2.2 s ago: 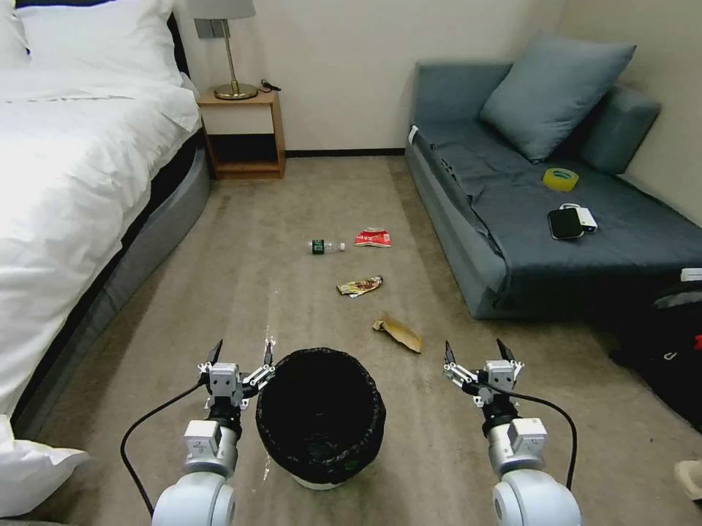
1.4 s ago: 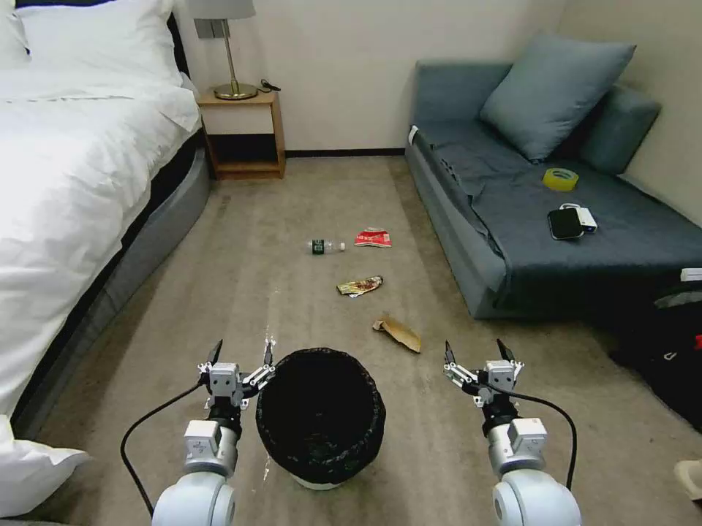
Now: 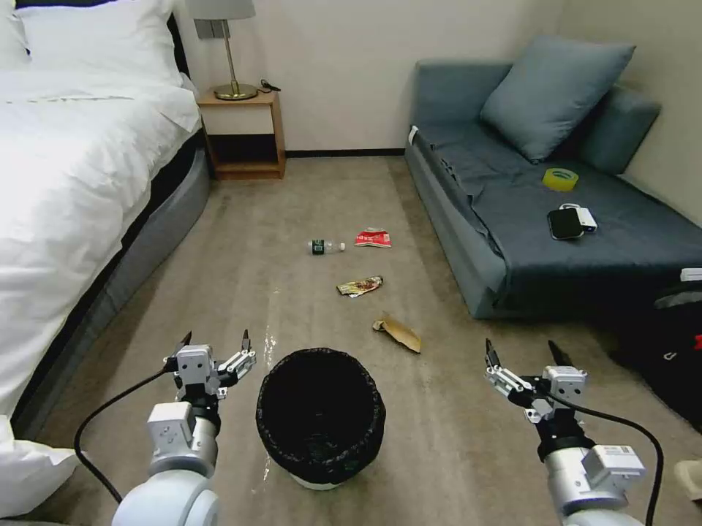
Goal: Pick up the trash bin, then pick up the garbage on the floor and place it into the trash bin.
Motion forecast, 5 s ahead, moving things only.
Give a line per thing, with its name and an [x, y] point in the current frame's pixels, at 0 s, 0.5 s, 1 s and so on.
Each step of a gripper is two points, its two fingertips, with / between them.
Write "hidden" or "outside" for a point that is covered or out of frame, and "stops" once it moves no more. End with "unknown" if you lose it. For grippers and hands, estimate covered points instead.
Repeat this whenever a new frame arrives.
trash bin with black liner: [320, 417] [320, 417] [320, 417] [320, 417] [320, 414] [319, 407] [317, 394] [314, 378] [304, 370] [296, 365] [290, 360]
robot's left gripper: [190, 339]/[248, 335] [215, 384]/[266, 379] [226, 408]/[273, 398] [244, 401]/[280, 393] [263, 395]/[275, 393] [268, 398]/[270, 398] [266, 371]/[268, 371] [259, 361]/[261, 360] [247, 353]/[249, 353] [238, 350]/[240, 349] [235, 347]/[237, 347]
robot's right gripper: [552, 345]/[490, 344] [537, 352]/[479, 350] [519, 348]/[464, 349] [515, 350]/[461, 350] [521, 353]/[466, 350] [517, 354]/[463, 350] [516, 351]/[461, 348] [536, 337]/[472, 340] [528, 338]/[466, 343] [521, 341]/[460, 348] [519, 342]/[459, 349]

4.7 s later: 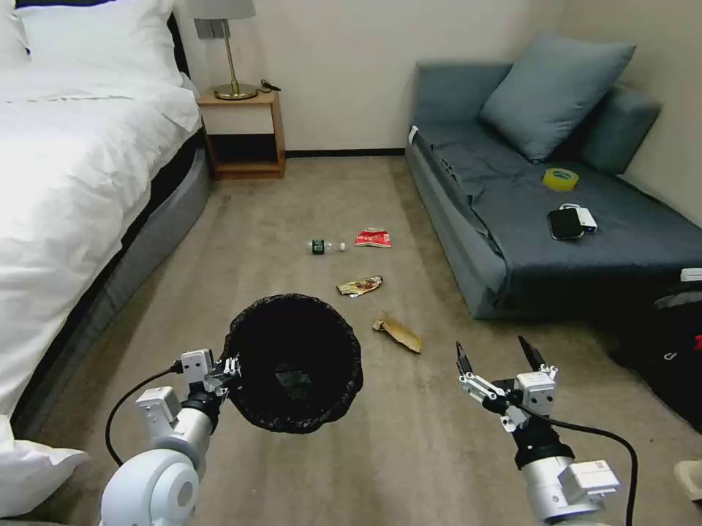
trash bin with black liner: [293, 363] [288, 358] [285, 356] [278, 352] [271, 348] [268, 347] [269, 345] [276, 345] [259, 343] [251, 346] [252, 349]
brown paper scrap: [398, 333] [400, 339] [400, 348] [404, 367] [408, 389] [412, 412] [415, 436] stops
yellow snack wrapper: [360, 286] [361, 290] [360, 297] [362, 310] [364, 326] [364, 343] [364, 359] stops
robot's left gripper: [236, 349]/[238, 348] [232, 346]/[234, 345] [227, 343]/[229, 343] [219, 340]/[221, 339] [213, 338]/[215, 337] [210, 337]/[212, 337] [209, 336]/[211, 336] [221, 336]/[223, 336] [197, 333]/[199, 333] [191, 340]/[193, 339] [195, 342]/[197, 341]
robot's right gripper: [520, 342]/[460, 348] [519, 342]/[460, 348] [519, 343]/[459, 349] [518, 343]/[459, 349] [515, 344]/[456, 350] [510, 347]/[453, 353] [497, 349]/[443, 355] [474, 370]/[432, 378] [447, 402]/[416, 413] [448, 421]/[420, 436] [442, 427]/[415, 445]

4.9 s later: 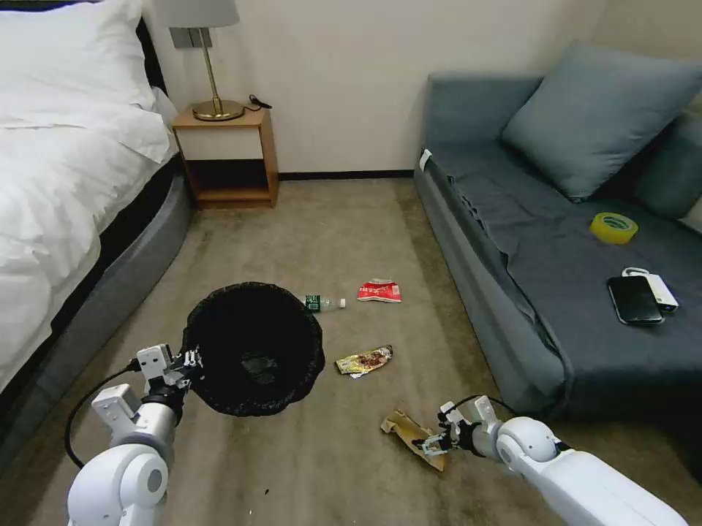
trash bin with black liner: [253, 348] [248, 351] [245, 352] [246, 352] [255, 358] [280, 365] [322, 374] [343, 377] [343, 375] [335, 373] [305, 361]
brown paper scrap: [416, 441] [416, 441] [415, 438] [414, 427] [415, 367] [401, 309] [354, 301] [321, 324] [324, 354] [326, 387] [303, 382]
robot's left gripper: [196, 341]/[198, 341] [190, 344]/[192, 344] [188, 345]/[190, 344] [189, 345]/[191, 344] [191, 343]/[193, 342] [228, 359]/[229, 358] [270, 357]/[272, 357] [297, 364]/[298, 364] [289, 365]/[290, 365] [286, 363]/[288, 363] [249, 349]/[251, 348]
robot's right gripper: [443, 426]/[416, 443] [438, 431]/[411, 450] [434, 434]/[413, 449] [425, 436]/[419, 440] [423, 411]/[423, 411] [407, 312]/[407, 312] [360, 314]/[360, 314] [326, 350]/[326, 350] [329, 355]/[319, 366] [345, 356]/[315, 389] [399, 314]/[359, 343]

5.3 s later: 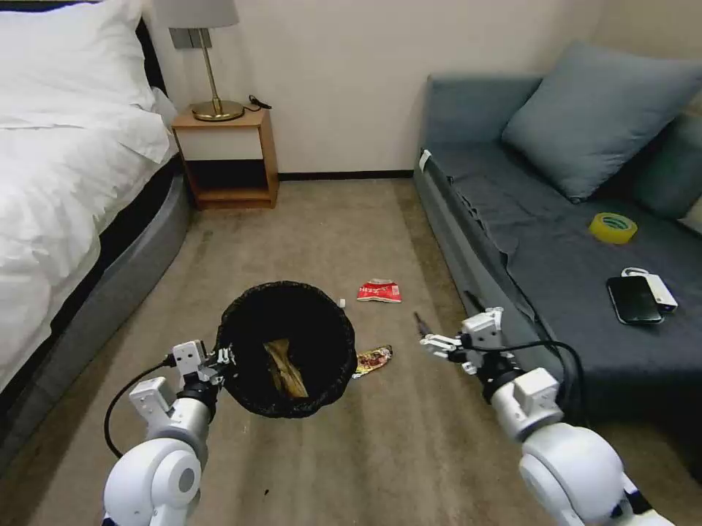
trash bin with black liner: [286, 350] [278, 341] [269, 338] [260, 335] [248, 332] [238, 331] [229, 331] [232, 332] stops
brown paper scrap: [285, 368] [276, 360] [267, 357] [259, 354] [247, 351] [236, 351] [227, 352] [231, 353] stops
yellow snack wrapper: [364, 362] [364, 362] [364, 362] [364, 365] [365, 377] [364, 393] [365, 418] [365, 437] stops
robot's left gripper: [230, 340]/[232, 340] [221, 333]/[222, 333] [212, 329]/[214, 329] [202, 327]/[204, 326] [190, 325]/[192, 324] [175, 325]/[177, 325] [170, 325]/[172, 325] [173, 327]/[175, 327] [178, 331]/[180, 331] stops
robot's right gripper: [465, 296]/[415, 317] [490, 304]/[436, 318] [486, 306]/[433, 319] [483, 309]/[430, 321] [480, 309]/[428, 323] [475, 311]/[424, 324] [463, 319]/[414, 333] [443, 333]/[398, 348] [393, 381]/[356, 386] [389, 409]/[354, 404] [406, 428]/[371, 422]

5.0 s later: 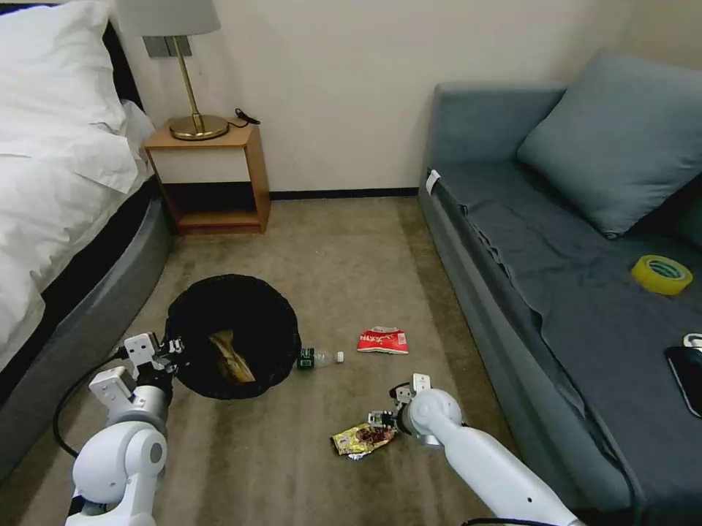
trash bin with black liner: [233, 336] [229, 338] [223, 340] [221, 340] [220, 340] [220, 341] [225, 339] [232, 337] [244, 343] [263, 351] [282, 360]
brown paper scrap: [231, 357] [229, 359] [224, 359] [222, 359] [221, 359] [221, 359] [226, 358] [232, 355] [243, 362] [262, 372] [283, 383]
yellow snack wrapper: [365, 437] [365, 437] [361, 437] [356, 437] [353, 435] [349, 434] [352, 413] [356, 387] [354, 297] [330, 290] [301, 307]
robot's left gripper: [177, 332]/[178, 331] [175, 334]/[177, 334] [168, 336]/[169, 335] [165, 336]/[167, 335] [165, 335]/[167, 335] [165, 336]/[166, 335] [164, 333]/[166, 333] [176, 330]/[178, 329] [193, 336]/[195, 336] [209, 342]/[210, 341] [231, 354]/[232, 354]
robot's right gripper: [405, 426]/[370, 420] [401, 436]/[366, 431] [395, 437]/[360, 432] [389, 432]/[354, 428] [385, 431]/[358, 429] [379, 432]/[364, 431] [371, 431]/[371, 431] [375, 389]/[375, 389] [377, 283]/[377, 283] [358, 245]/[358, 245] [328, 292]/[328, 292]

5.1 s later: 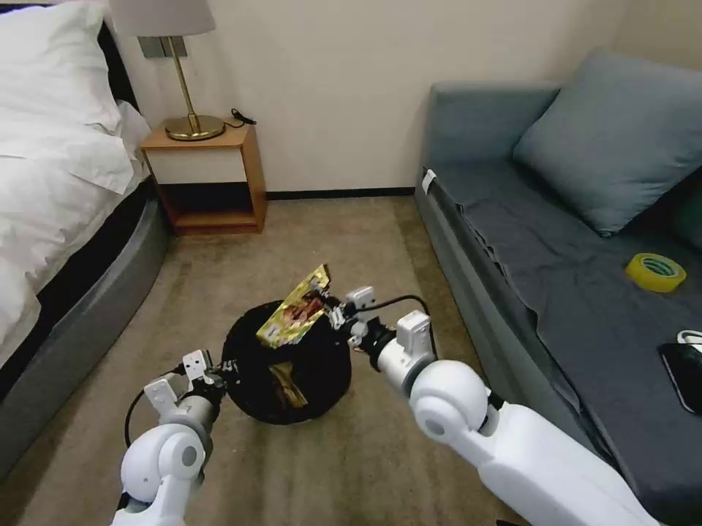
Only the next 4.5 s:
trash bin with black liner: [286, 362] [294, 365] [294, 362] [284, 358] [272, 354] [262, 350] [258, 348] [255, 346] stops
brown paper scrap: [287, 385] [299, 387] [300, 386] [290, 382] [277, 377] [267, 373] [264, 371] [262, 369] [259, 368] [256, 367]
yellow snack wrapper: [295, 310] [291, 342] [304, 358] [298, 361] [286, 361] [276, 361] [274, 359] [271, 357] [269, 356] [266, 355]
robot's left gripper: [235, 357]/[237, 356] [244, 359]/[245, 359] [243, 358]/[245, 358] [228, 356]/[230, 356] [217, 352]/[218, 351] [206, 350]/[207, 349] [199, 346]/[200, 345] stops
robot's right gripper: [322, 299]/[321, 299] [316, 334]/[316, 334] [326, 337]/[306, 352] [367, 302]/[324, 328] [433, 289]/[384, 310] [463, 303]/[410, 318] [468, 315]/[414, 331] [467, 325]/[413, 340] stops

